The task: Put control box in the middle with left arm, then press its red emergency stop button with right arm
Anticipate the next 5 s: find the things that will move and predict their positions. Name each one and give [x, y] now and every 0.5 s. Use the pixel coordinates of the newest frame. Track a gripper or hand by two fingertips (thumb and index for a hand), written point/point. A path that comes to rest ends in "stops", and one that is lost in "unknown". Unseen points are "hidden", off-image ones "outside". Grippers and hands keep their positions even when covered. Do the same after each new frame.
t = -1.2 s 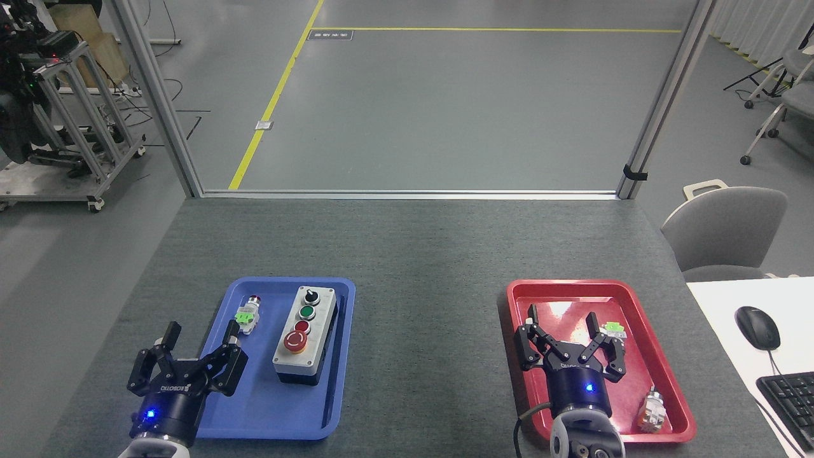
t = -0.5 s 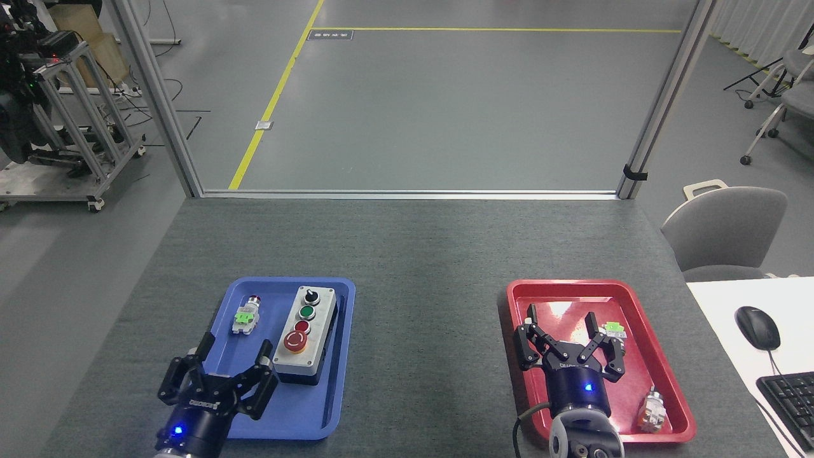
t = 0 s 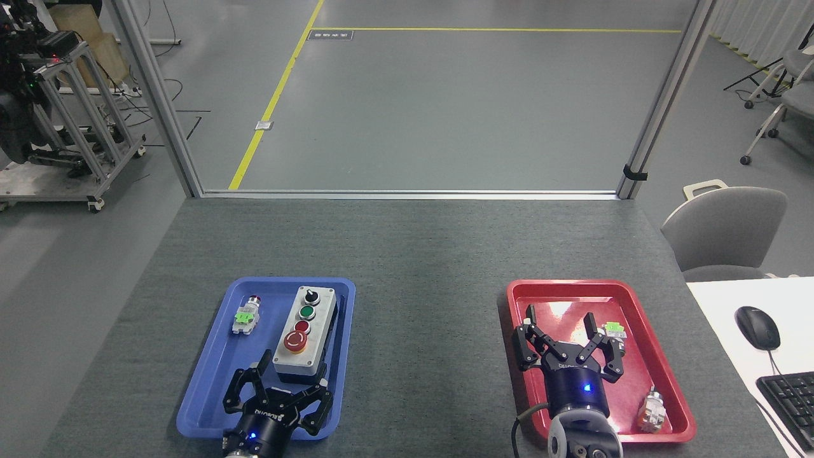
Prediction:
grey control box with buttons: [305, 333] [304, 332] [306, 330] [310, 329] [313, 326] [316, 318] [334, 301] [378, 290] [432, 328] [442, 346] [436, 347]
left robot hand: [323, 380]/[268, 351] [317, 367]/[263, 347] [326, 359]/[271, 345] [337, 354]/[281, 339] [338, 350]/[282, 337] [339, 345]/[282, 337] [355, 328]/[297, 317] [393, 311]/[337, 297] [448, 353]/[394, 333] [452, 384]/[401, 354] [429, 383]/[380, 344]
right robot hand: [530, 307]/[590, 314] [529, 307]/[588, 315] [529, 307]/[588, 316] [530, 307]/[589, 315] [530, 307]/[590, 314] [529, 307]/[589, 314] [530, 306]/[589, 313] [531, 304]/[591, 311] [534, 302]/[594, 309] [532, 295]/[587, 302] [496, 283]/[524, 284]
robot's left gripper: [268, 351]/[319, 362] [260, 346]/[309, 354] [272, 347]/[319, 354] [285, 333]/[332, 340] [286, 334]/[331, 341] [311, 334]/[311, 334] [301, 285]/[301, 285] [378, 286]/[378, 286] [424, 329]/[424, 329] [420, 350]/[448, 364] [383, 341]/[427, 363]
robot's right gripper: [585, 316]/[531, 309] [584, 316]/[530, 309] [584, 316]/[531, 310] [584, 316]/[531, 310] [584, 316]/[531, 310] [584, 317]/[531, 310] [584, 316]/[531, 310] [586, 313]/[532, 306] [589, 312]/[535, 306] [589, 309]/[535, 302] [508, 278]/[508, 278]

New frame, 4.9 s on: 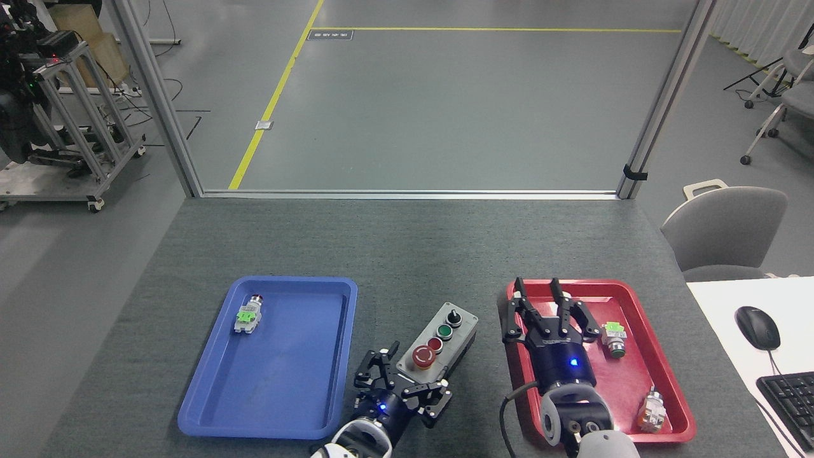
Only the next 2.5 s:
left robot hand: [445, 384]/[396, 343] [346, 353]/[294, 328] [261, 299]/[204, 294] [233, 283]/[178, 287] stops
right robot hand: [519, 279]/[555, 280] [426, 304]/[439, 308] [406, 322]/[424, 336] [428, 317]/[451, 328] [516, 277]/[563, 280] [539, 314]/[602, 321]
robot's left gripper: [397, 343]/[441, 363] [295, 330]/[342, 349] [197, 289]/[248, 289] [179, 287]/[228, 282] [181, 289]/[230, 283] [182, 293]/[231, 288]
robot's right gripper: [533, 281]/[533, 281] [414, 314]/[414, 314] [410, 328]/[410, 328] [445, 326]/[398, 341] [577, 293]/[522, 288] [595, 320]/[539, 315]

